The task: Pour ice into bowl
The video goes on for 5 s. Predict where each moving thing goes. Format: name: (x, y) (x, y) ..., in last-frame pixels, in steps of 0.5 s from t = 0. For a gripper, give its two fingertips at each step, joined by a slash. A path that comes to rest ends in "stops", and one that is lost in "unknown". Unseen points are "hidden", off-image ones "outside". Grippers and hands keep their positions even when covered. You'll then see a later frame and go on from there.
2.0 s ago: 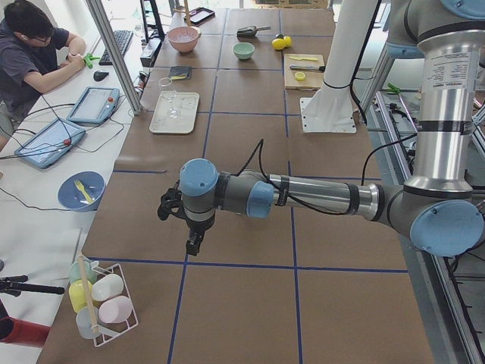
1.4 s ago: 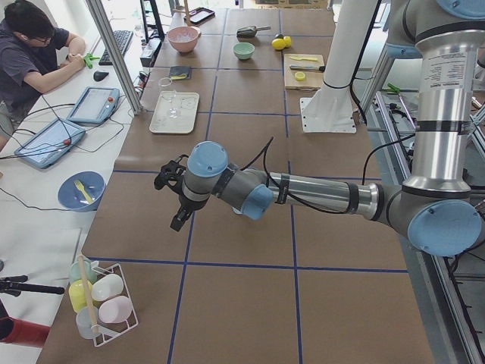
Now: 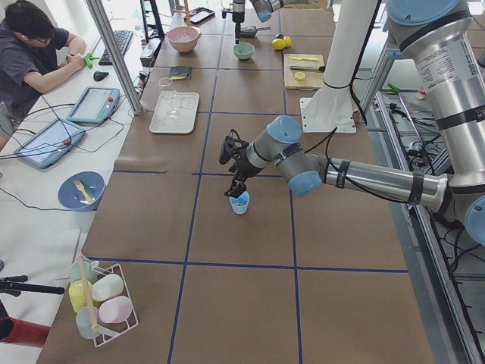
green bowl: (243, 51) (244, 51) (245, 51) (246, 49) (245, 56) (243, 70) (241, 85) (243, 106) (242, 117) (240, 127) (239, 133)
robot's left gripper: (227, 195)/(231, 173) (230, 195)/(233, 174) (230, 196)/(233, 175) (237, 198)/(239, 177) (250, 199)/(250, 178) (260, 203)/(258, 183) (261, 214)/(259, 194) (254, 212)/(252, 193) (248, 212)/(246, 193) stops
robot's right gripper: (238, 45)/(238, 40) (242, 49)/(243, 45) (245, 51)/(245, 50) (248, 48)/(248, 47) (244, 48)/(244, 47) (240, 62)/(240, 62) (247, 84)/(247, 84) (248, 104)/(249, 104) (245, 119)/(246, 118) (244, 126)/(244, 125) (243, 130)/(246, 125)

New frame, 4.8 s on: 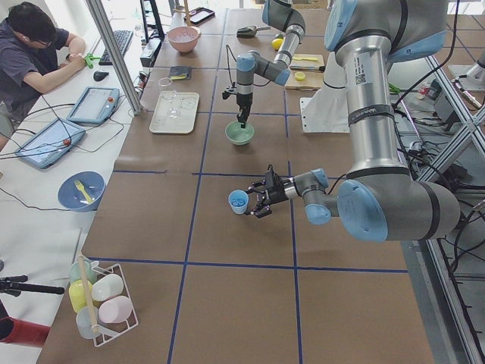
light blue cup: (239, 202) (239, 202) (239, 202) (239, 202) (239, 202) (237, 190) (235, 176) (234, 162) (234, 147) (234, 139) (234, 137)
robot's left gripper: (245, 213)/(244, 194) (244, 212)/(243, 194) (242, 214)/(241, 196) (238, 212)/(237, 194) (237, 213)/(236, 195) (235, 210)/(234, 196) (230, 187)/(231, 175) (229, 169)/(231, 160) (229, 151)/(232, 144) (229, 139)/(233, 137) (229, 135)/(233, 137)
robot's right gripper: (244, 128)/(245, 127) (242, 130)/(247, 122) (241, 129)/(247, 121) (240, 128)/(246, 120) (239, 127)/(246, 119) (232, 110)/(239, 103) (227, 92)/(233, 85) (229, 82)/(234, 75) (236, 75)/(240, 69) (239, 73)/(243, 67) (239, 73)/(243, 67)

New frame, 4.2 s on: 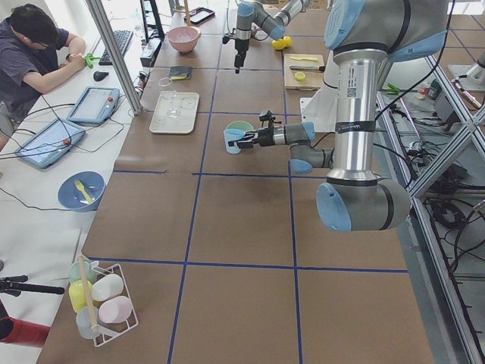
light blue cup: (234, 140) (234, 138) (234, 136) (235, 133) (236, 129) (236, 127) (236, 124) (237, 123) (238, 123) (241, 122) (246, 119)
robot's left gripper: (229, 144)/(232, 139) (229, 137)/(233, 137) (229, 134)/(233, 139) (229, 128)/(233, 138) (232, 122)/(234, 135) (232, 118)/(234, 131) (232, 116)/(234, 130) (232, 116)/(234, 130) (233, 117)/(234, 130) (237, 118)/(238, 128) (242, 118)/(244, 124)

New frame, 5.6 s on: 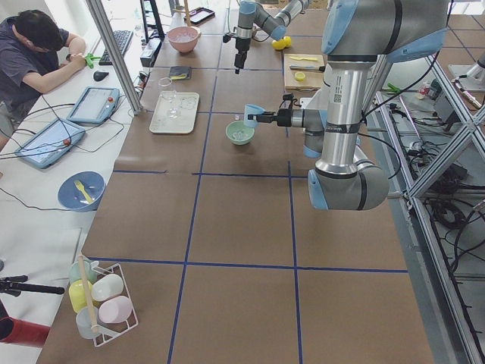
light blue cup: (253, 115) (255, 116) (257, 116) (259, 116) (257, 134) (255, 155) (253, 171) (253, 178) (254, 185) (252, 188) (250, 191)
robot's left gripper: (248, 117)/(251, 115) (254, 114)/(257, 106) (255, 112)/(258, 102) (254, 122)/(257, 112) (251, 146)/(254, 135) (248, 169)/(251, 158) (247, 175)/(250, 163) (247, 184)/(250, 174) (247, 189)/(251, 183) (247, 192)/(251, 183) (247, 195)/(250, 182)

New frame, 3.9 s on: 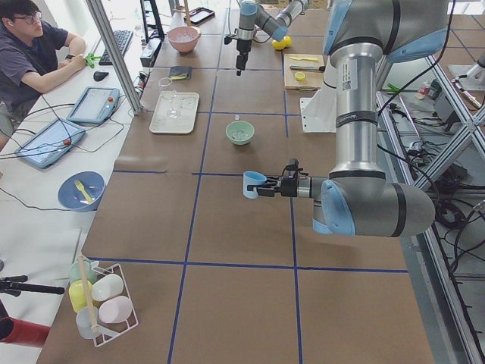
light blue cup: (254, 184) (252, 187) (250, 190) (248, 193) (240, 194) (233, 196) (230, 199) (226, 202) stops
robot's left gripper: (247, 188)/(251, 182) (247, 192)/(251, 183) (247, 194)/(251, 182) (243, 200)/(246, 187) (234, 201)/(237, 189) (228, 202)/(230, 190) (226, 207)/(228, 195) (223, 210)/(226, 199) (221, 211)/(225, 195) stops

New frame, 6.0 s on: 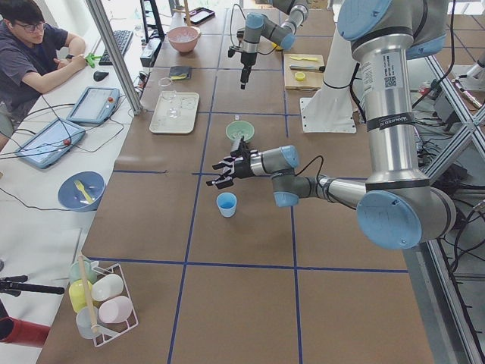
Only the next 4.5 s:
green bowl: (239, 133) (239, 133) (239, 133) hidden hidden hidden hidden (234, 78) (229, 57) (233, 48)
robot's left gripper: (207, 182)/(213, 168) (203, 180)/(209, 167) (200, 187)/(207, 175) (193, 193)/(202, 181) (186, 194)/(194, 180) (183, 197)/(192, 182) (179, 211)/(192, 194) (190, 236)/(202, 213) (203, 244)/(212, 220) (204, 246)/(213, 222)
robot's right gripper: (243, 90)/(246, 84) (240, 110)/(244, 102) (235, 122)/(239, 113) (238, 129)/(241, 120) (241, 130)/(243, 125) (242, 127)/(242, 126) (240, 106)/(240, 106) (236, 74)/(236, 74) (228, 54)/(228, 53) (233, 45)/(233, 44)

